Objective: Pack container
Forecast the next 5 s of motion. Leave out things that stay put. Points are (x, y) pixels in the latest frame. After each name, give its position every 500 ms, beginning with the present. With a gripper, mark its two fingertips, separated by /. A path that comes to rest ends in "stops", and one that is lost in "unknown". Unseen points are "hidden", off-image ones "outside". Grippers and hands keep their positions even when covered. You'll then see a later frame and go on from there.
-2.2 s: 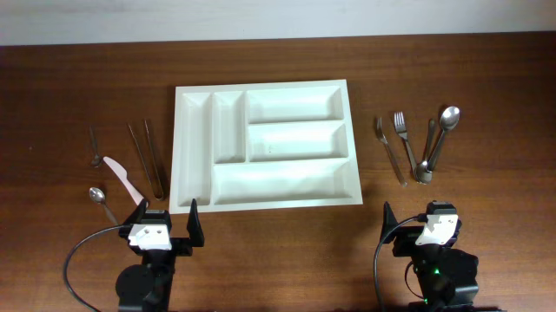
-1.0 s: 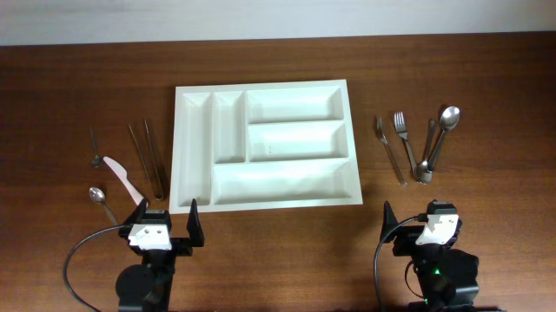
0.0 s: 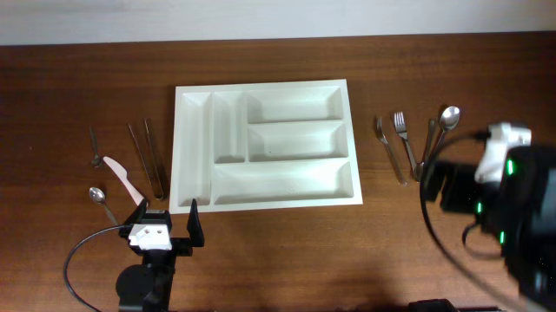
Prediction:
slim metal fork: (391, 151) (391, 151) (391, 151) (391, 151) (391, 151) (391, 151) (390, 152) (388, 128) (387, 105) (328, 134) (294, 152)
right gripper: (427, 170)/(482, 177) (403, 126)/(454, 127) (391, 123)/(440, 124) (380, 133)/(426, 131) (381, 143)/(421, 141) (386, 155)/(410, 153) (391, 166)/(397, 166) (389, 143)/(395, 142) (387, 120)/(393, 119) (341, 141)/(344, 137) (329, 140)/(339, 137)

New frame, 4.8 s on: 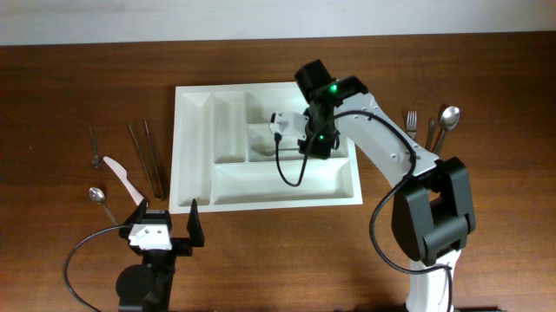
large metal spoon: (440, 141) (440, 141) (440, 141) (440, 141) (441, 141) (441, 142) (442, 142) (447, 141) (452, 141) stops
right gripper: (314, 154)/(314, 148) (353, 118)/(375, 121) (393, 83)/(436, 94) (440, 103)/(477, 125) (434, 129)/(464, 150) (433, 132)/(459, 152) (434, 135)/(455, 153) (437, 136)/(458, 152) (439, 137)/(459, 151) (443, 137)/(459, 147) (447, 138)/(454, 142)

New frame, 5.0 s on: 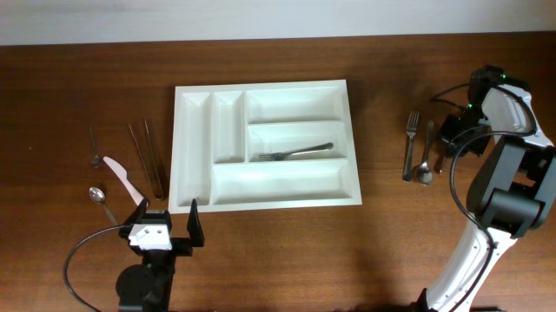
large metal spoon: (452, 139) (452, 139) (452, 139) (456, 118) (383, 83) (290, 86) (293, 96) (297, 112) stops
right gripper: (447, 138)/(454, 142) (447, 140)/(453, 143) (446, 143)/(453, 146) (449, 126)/(455, 128) (383, 95)/(389, 94) (312, 99)/(315, 94) (317, 106)/(320, 101) (314, 119)/(319, 110) (331, 88)/(349, 80) (400, 110)/(427, 117) (412, 133)/(440, 142)

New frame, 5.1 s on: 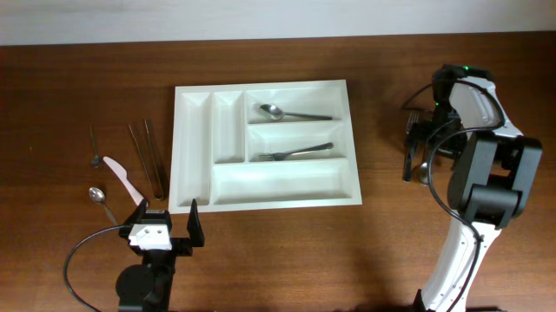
metal spoon: (427, 154) (427, 154) (426, 154) (423, 152) (422, 151) (424, 137) (412, 118) (342, 107) (300, 93) (298, 99) (301, 110)
right gripper: (412, 138)/(439, 146) (420, 141)/(445, 153) (409, 140)/(432, 151) (414, 143)/(428, 150) (419, 144)/(426, 148) (421, 131)/(428, 134) (409, 112)/(415, 113) (340, 106)/(346, 103) (301, 100)/(305, 95) (305, 106)/(308, 100) (302, 117)/(309, 107)

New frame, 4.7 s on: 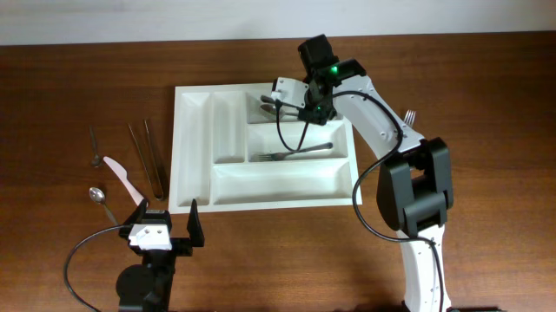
metal fork: (403, 144) (403, 144) (403, 144) (403, 144) (403, 144) (403, 144) (402, 144) (401, 144) (400, 145) (412, 102) (334, 109)
right gripper: (308, 113)/(309, 107) (298, 120)/(308, 107) (347, 95)/(374, 88) (381, 109)/(408, 117) (391, 123)/(417, 136) (390, 128)/(413, 138) (393, 129)/(410, 136) (395, 130)/(408, 135) (398, 132)/(405, 134) (411, 90)/(417, 92) (328, 104)/(334, 100)

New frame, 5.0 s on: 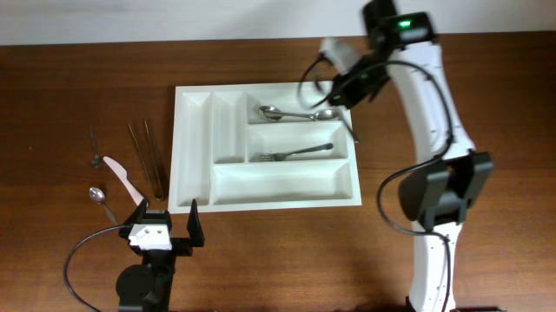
metal fork: (334, 109) (301, 133) (295, 147) stops
left gripper: (144, 199)/(194, 199) (144, 199)/(194, 199) (144, 199)/(194, 199) (144, 199)/(194, 199) (144, 199)/(194, 199) (140, 199)/(192, 197) (136, 198)/(191, 194) (146, 196)/(202, 191) (155, 175)/(202, 153) (89, 161)/(123, 132) (101, 168)/(134, 142)
right gripper: (328, 104)/(334, 100) (302, 136)/(305, 131) (304, 153)/(305, 143) (289, 107)/(304, 92) (407, 66)/(445, 80) (411, 71)/(451, 87) (415, 76)/(458, 95) (419, 80)/(463, 101) stops

